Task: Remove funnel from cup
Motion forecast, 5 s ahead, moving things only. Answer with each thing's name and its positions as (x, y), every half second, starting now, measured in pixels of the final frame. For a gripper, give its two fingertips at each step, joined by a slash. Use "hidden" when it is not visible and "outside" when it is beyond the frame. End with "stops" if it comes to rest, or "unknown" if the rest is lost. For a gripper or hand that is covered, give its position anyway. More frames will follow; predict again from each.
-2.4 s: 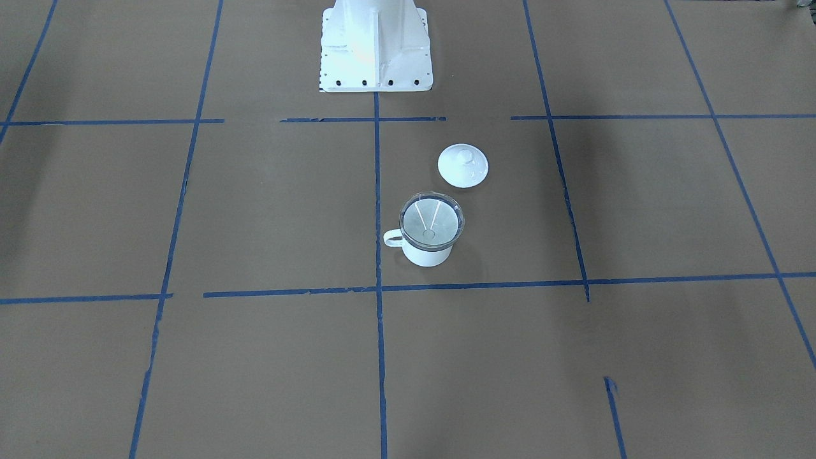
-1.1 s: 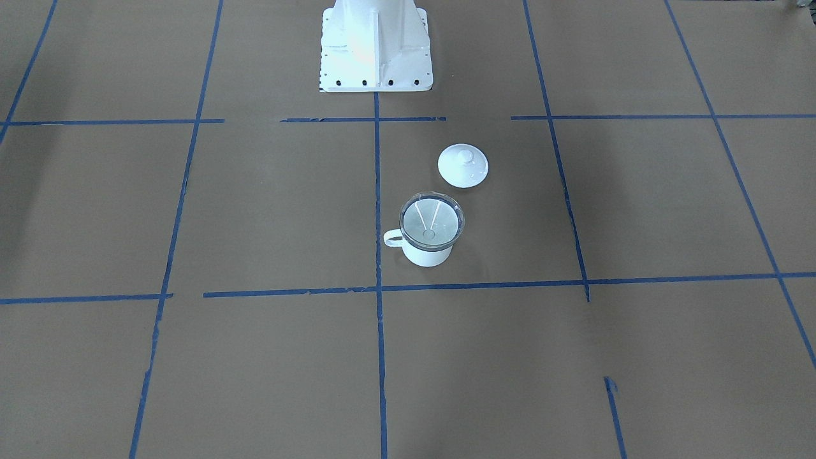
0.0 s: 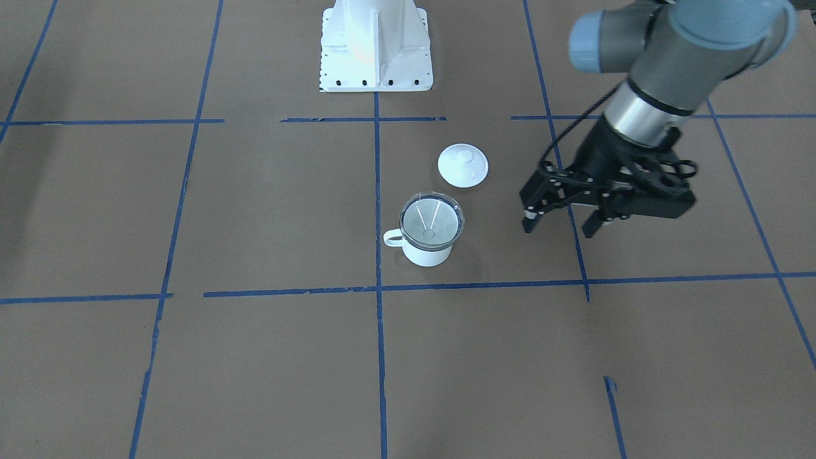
clear plastic funnel: (431, 221) (431, 221) (431, 221) (431, 220) (432, 220) (443, 208) (461, 197) (481, 226) (502, 276) (523, 326) (525, 334)
robot's left gripper: (585, 237)/(530, 231) (457, 217)/(404, 227) (427, 217)/(379, 231) (417, 219)/(382, 228) (403, 227)/(400, 228) (411, 222)/(408, 223) (425, 193)/(423, 193) (440, 246)/(438, 247) (472, 330)/(470, 332) (500, 340)/(499, 341) (508, 353)/(507, 354)

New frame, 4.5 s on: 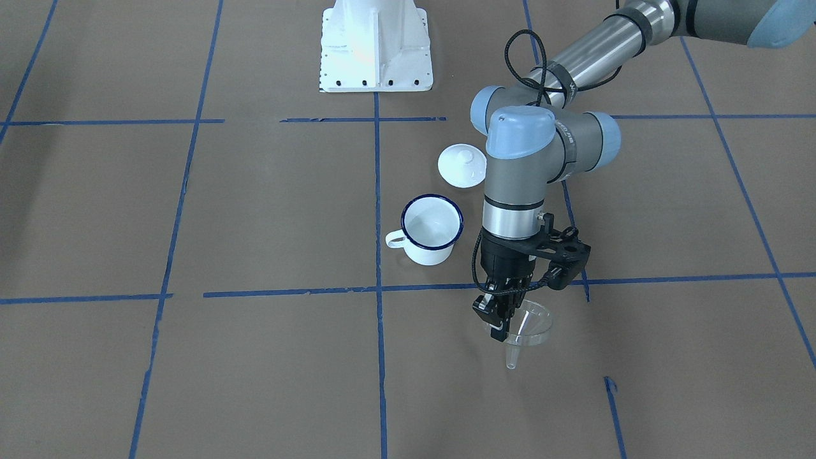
clear plastic funnel: (524, 329) (525, 335) (526, 341) (525, 347) stops
robot's left gripper: (500, 341)/(499, 342) (508, 354)/(507, 355) (511, 355)/(510, 357) (509, 352)/(505, 356) (515, 332)/(488, 349) (548, 226)/(498, 238) (548, 157)/(496, 160) (503, 136)/(459, 139) (484, 153)/(445, 156) (481, 160)/(447, 163) (481, 162)/(450, 165)

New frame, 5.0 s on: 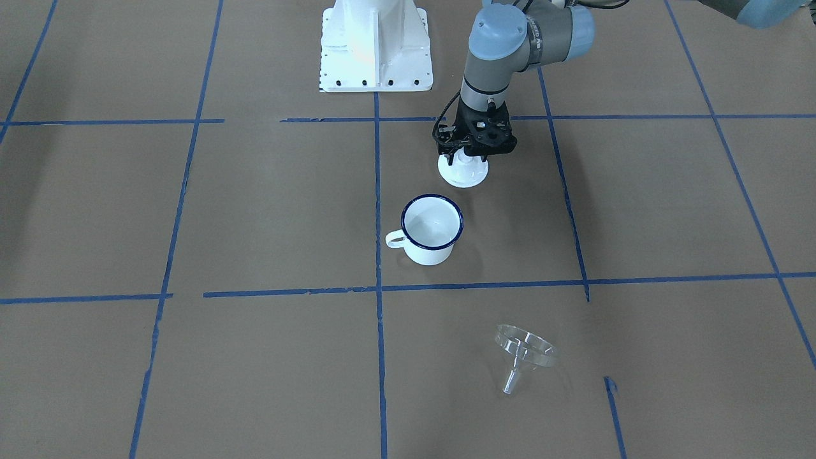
white round lid with knob: (463, 166) (463, 166) (469, 158) (474, 154) (461, 180) (449, 208) (439, 228) (435, 223) (432, 218) (430, 213) (429, 209)
robot's left gripper: (481, 162)/(450, 165) (474, 163)/(455, 165) (475, 156)/(460, 158) (492, 135)/(474, 139) (477, 167)/(457, 173) (458, 217)/(438, 222) (451, 222)/(432, 227) (447, 216)/(429, 220) (445, 211)/(426, 216) (444, 209)/(426, 213) (441, 205)/(423, 209)

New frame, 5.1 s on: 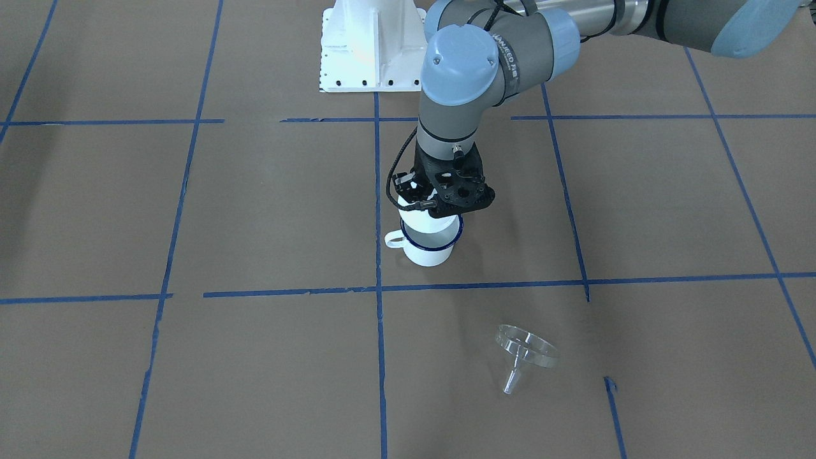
robot's left gripper: (441, 205)/(423, 209) (442, 209)/(424, 213) (441, 216)/(423, 221) (446, 219)/(429, 223) (448, 219)/(430, 224) (462, 209)/(417, 220) (541, 205)/(487, 205) outside/(801, 217) outside outside outside

